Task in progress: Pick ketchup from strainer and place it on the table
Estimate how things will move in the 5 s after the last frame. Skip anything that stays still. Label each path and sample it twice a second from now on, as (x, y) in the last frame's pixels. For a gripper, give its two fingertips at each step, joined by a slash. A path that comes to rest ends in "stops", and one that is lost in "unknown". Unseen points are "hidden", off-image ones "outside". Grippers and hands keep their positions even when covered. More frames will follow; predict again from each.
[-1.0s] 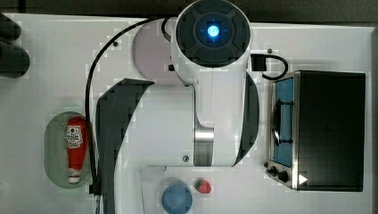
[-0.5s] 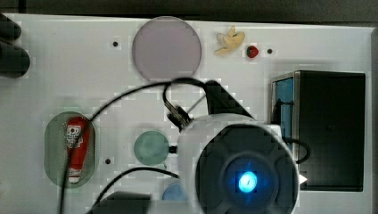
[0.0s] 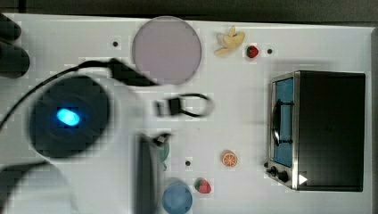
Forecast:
red ketchup bottle: hidden (77, 148) (77, 148) (77, 148) (77, 148) (80, 145) (69, 153) (56, 157) (74, 135) hidden hidden
gripper: (154, 130)/(120, 108) (84, 143)/(50, 135) (49, 145)/(13, 144) (81, 147)/(53, 146) (90, 146)/(64, 145) (85, 139)/(68, 138) (77, 147)/(59, 145) (58, 154)/(37, 152) (77, 132)/(54, 130) (150, 93)/(128, 90) (229, 101)/(208, 95)

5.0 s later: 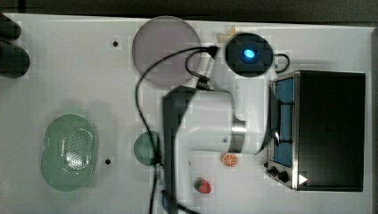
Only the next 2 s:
red ketchup bottle: hidden (214, 121) (205, 121) (201, 121) hidden
gripper: (231, 103)/(211, 96) (230, 115)/(212, 108) (207, 124)/(191, 119) (204, 130)/(183, 123) (217, 117)/(192, 109)

